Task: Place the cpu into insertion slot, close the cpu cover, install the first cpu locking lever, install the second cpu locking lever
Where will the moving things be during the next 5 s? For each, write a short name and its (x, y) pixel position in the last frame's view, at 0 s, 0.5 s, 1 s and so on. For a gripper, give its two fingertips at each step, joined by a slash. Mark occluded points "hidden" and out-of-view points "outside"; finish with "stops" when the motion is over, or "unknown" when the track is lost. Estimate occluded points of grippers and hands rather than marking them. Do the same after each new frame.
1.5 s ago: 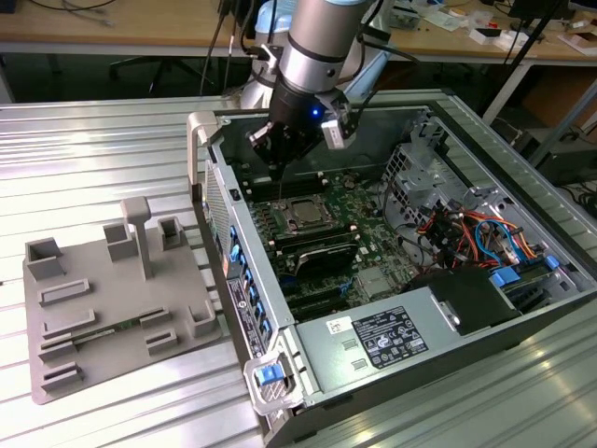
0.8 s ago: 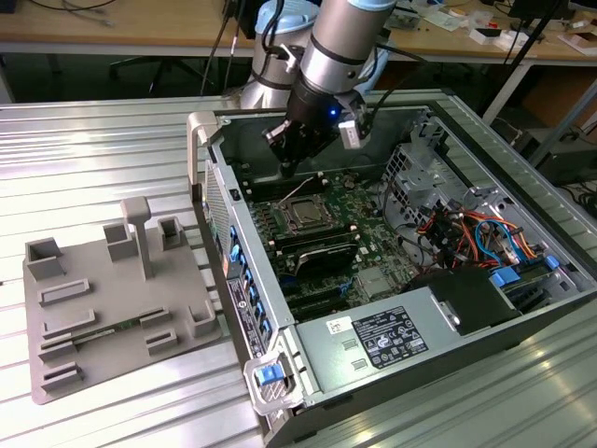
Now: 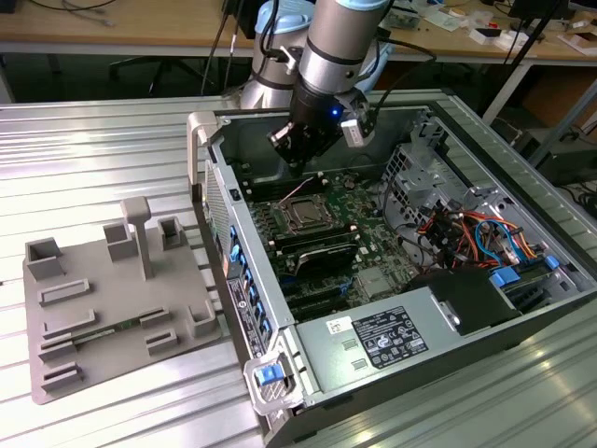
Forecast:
gripper: (296, 170)/(296, 170) (298, 171)/(297, 171) (298, 176)/(297, 176) (297, 179)/(296, 179) (297, 182)/(296, 183) (299, 185)/(298, 185) (300, 188)/(300, 188) (304, 191)/(304, 191) stops

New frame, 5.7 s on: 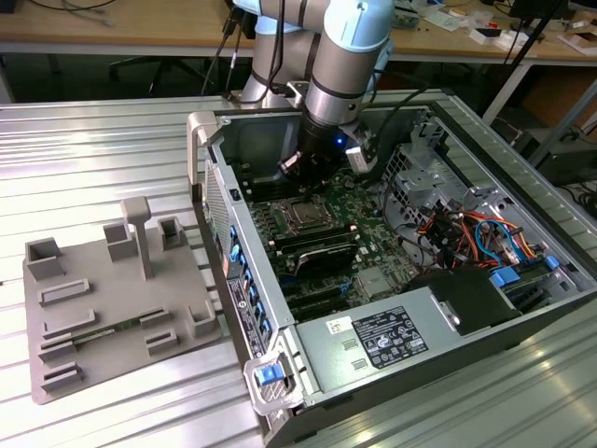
gripper: (306, 194)/(306, 194) (307, 195)/(306, 195) (307, 193)/(307, 193) (308, 189)/(308, 189) (304, 188)/(303, 188) (294, 189)/(294, 190) (290, 187)/(289, 187) (291, 188)/(291, 188) (296, 188)/(295, 188) (299, 189)/(298, 189) (301, 190)/(300, 190)

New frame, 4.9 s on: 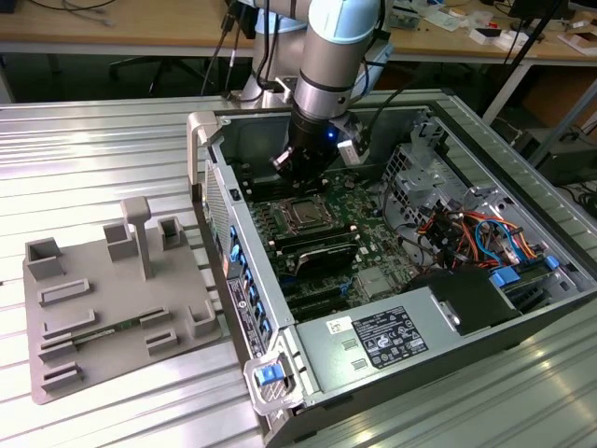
gripper: (300, 190)/(300, 190) (301, 190)/(301, 190) (302, 191)/(301, 191) (304, 190)/(303, 191) (305, 190)/(305, 191) (308, 190)/(307, 190) (309, 192)/(309, 192) (311, 192)/(310, 193) (311, 193)/(311, 193) (310, 185)/(310, 185) (313, 190)/(312, 190)

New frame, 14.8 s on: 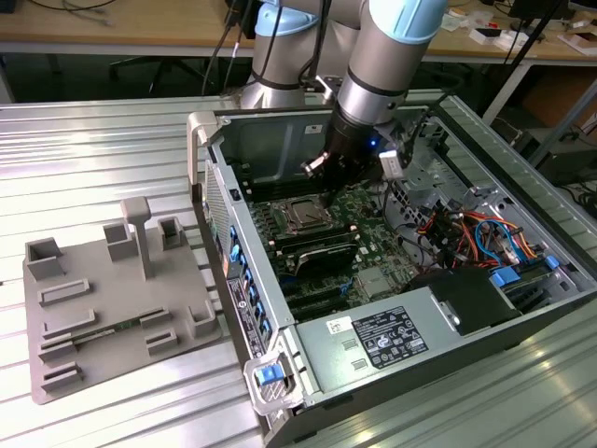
gripper: (328, 199)/(327, 199) (332, 200)/(331, 201) (334, 204)/(334, 204) (335, 206)/(335, 206) (336, 207)/(335, 207) (336, 208)/(336, 208) stops

